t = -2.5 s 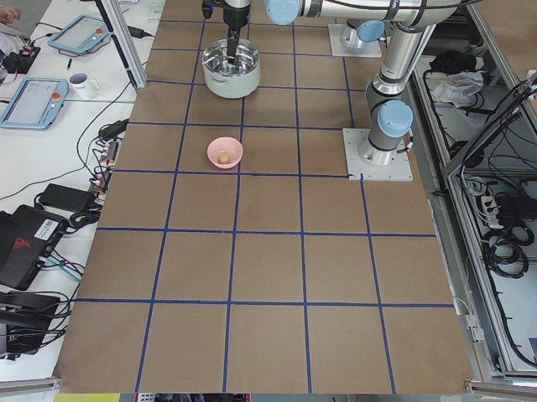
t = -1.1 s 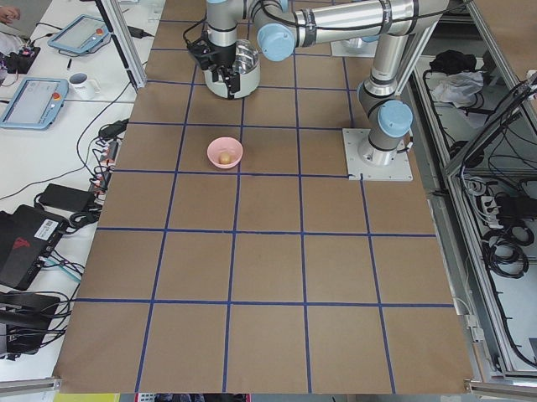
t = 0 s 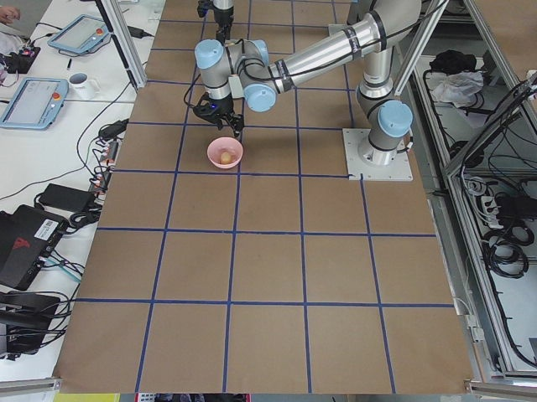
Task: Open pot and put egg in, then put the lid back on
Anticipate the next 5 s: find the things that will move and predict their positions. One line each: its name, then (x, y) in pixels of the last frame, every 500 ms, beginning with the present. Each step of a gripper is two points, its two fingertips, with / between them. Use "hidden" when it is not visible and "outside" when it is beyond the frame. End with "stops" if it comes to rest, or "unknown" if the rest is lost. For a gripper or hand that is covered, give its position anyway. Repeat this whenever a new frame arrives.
brown egg: (226, 157) (227, 157) (228, 157) (229, 157) (229, 157) (228, 157) (228, 157) (228, 157) (226, 153) (223, 140) (220, 127)
glass pot lid: (231, 55) (231, 54) (231, 50) (230, 37) hidden hidden hidden hidden hidden hidden hidden
robot's left gripper: (237, 135)/(221, 128) (239, 142)/(225, 137) (240, 148)/(227, 143) (239, 151)/(226, 146) (237, 154)/(223, 150) (235, 156)/(222, 152) (236, 158)/(223, 153) (237, 160)/(224, 155) (236, 160)/(227, 157) (234, 157)/(225, 154) (227, 141)/(217, 138)
robot's right gripper: (222, 53)/(227, 40) (226, 54)/(230, 44) (227, 52)/(230, 46) (227, 36)/(229, 30) outside outside outside stops

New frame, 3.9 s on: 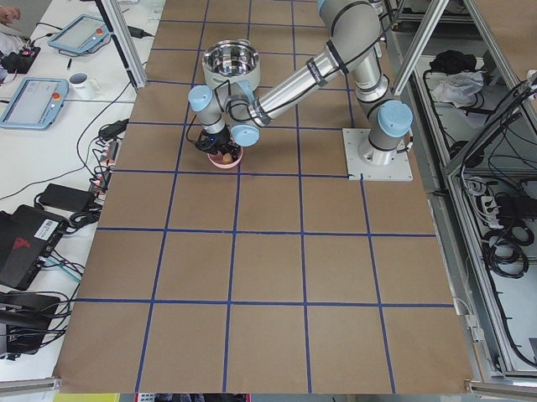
brown egg: (227, 157) (224, 144) (221, 131) (220, 114) (228, 86) (235, 58) (236, 57) (235, 63) (233, 69) stops
robot's left gripper: (236, 160)/(226, 157) (235, 159)/(226, 156) (229, 149)/(219, 145) (227, 113)/(217, 109) (235, 74)/(226, 69) (242, 58)/(233, 52) (241, 60)/(233, 55) (239, 67)/(231, 62) (238, 73)/(231, 68) (239, 75)/(231, 70) (240, 70)/(228, 61)

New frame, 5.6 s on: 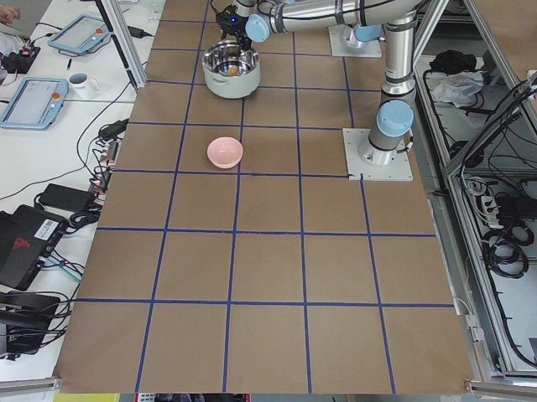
glass pot lid: hidden (231, 28) (231, 34) (231, 47) (231, 53) stops
robot's left gripper: (238, 55)/(223, 41) (231, 64)/(219, 48) (237, 76)/(228, 61) (246, 78)/(240, 63) (248, 76)/(248, 59) (253, 75)/(253, 59) stops
robot's right gripper: outside (233, 4)/outside (226, 35)/(228, 28) (227, 46)/(228, 38) (228, 49)/(229, 42) (228, 51)/(230, 44) stops

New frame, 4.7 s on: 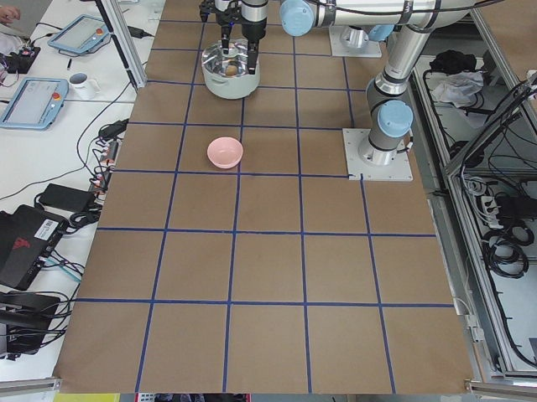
robot's right gripper: (226, 54)/(227, 47) (227, 54)/(228, 43) (227, 38)/(229, 25) (233, 1)/outside outside outside stops

